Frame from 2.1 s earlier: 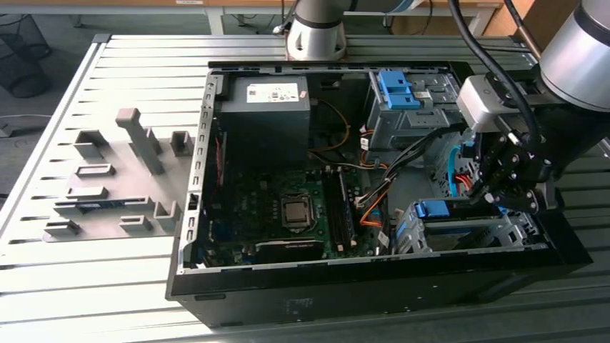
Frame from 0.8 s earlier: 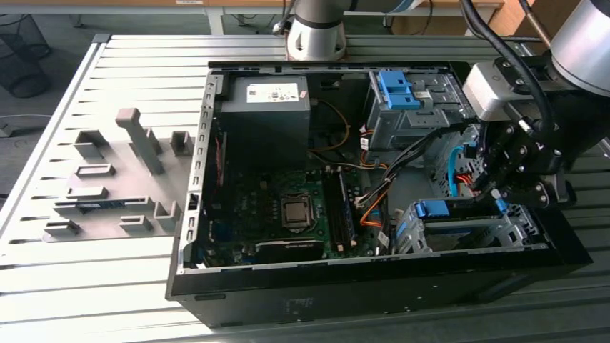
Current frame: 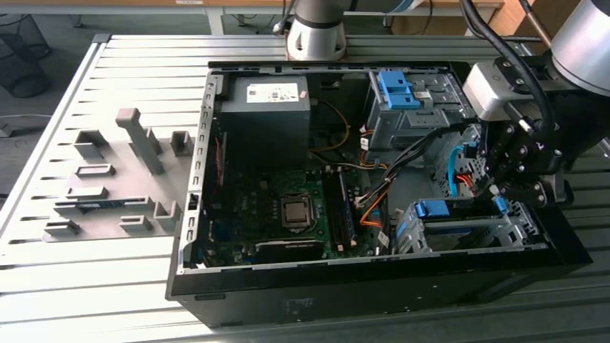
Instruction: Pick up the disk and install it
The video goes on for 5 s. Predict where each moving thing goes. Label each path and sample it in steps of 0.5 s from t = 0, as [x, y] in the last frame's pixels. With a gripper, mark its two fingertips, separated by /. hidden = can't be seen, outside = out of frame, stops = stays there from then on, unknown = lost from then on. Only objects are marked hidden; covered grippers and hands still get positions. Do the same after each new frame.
gripper: [483, 194]/[483, 195] [483, 194]/[484, 195] [483, 194]/[484, 195] [484, 194]/[484, 194] [477, 195]/[477, 195] [468, 195]/[468, 196] [471, 191]/[471, 192] [479, 181]/[479, 182] [478, 178]/[478, 178] [476, 174]/[477, 175] [478, 165]/[478, 166]

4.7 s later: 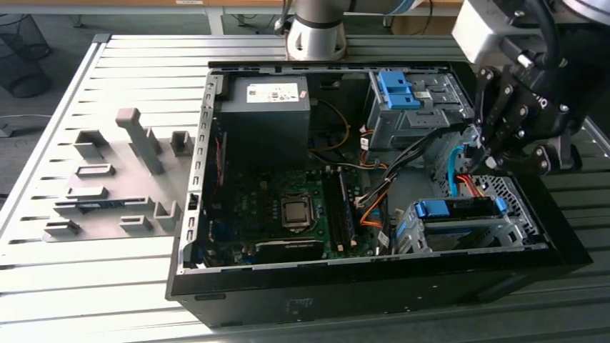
gripper: [478, 170]/[478, 171] [476, 161]/[476, 162] [472, 153]/[472, 153] [470, 148]/[471, 149] [469, 144]/[469, 145] [467, 142]/[467, 143] [467, 140]/[469, 145] [465, 141]/[470, 150] [467, 148]/[473, 156] [466, 152]/[472, 160] [466, 157]/[471, 165]

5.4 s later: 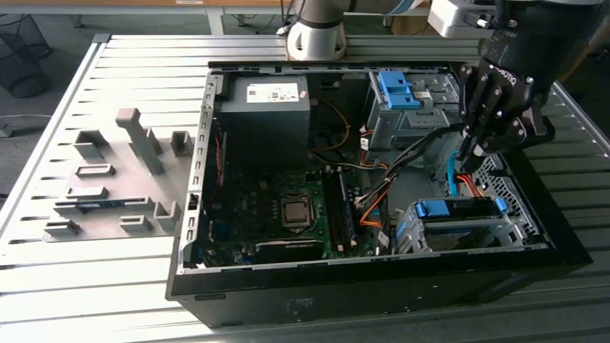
gripper: [467, 161]/[469, 165] [466, 164]/[469, 168] [464, 162]/[466, 166] [461, 157]/[463, 162] [464, 169]/[466, 173] [466, 176]/[468, 180] [466, 181]/[468, 185] [466, 187]/[468, 191] [464, 190]/[466, 195] stops

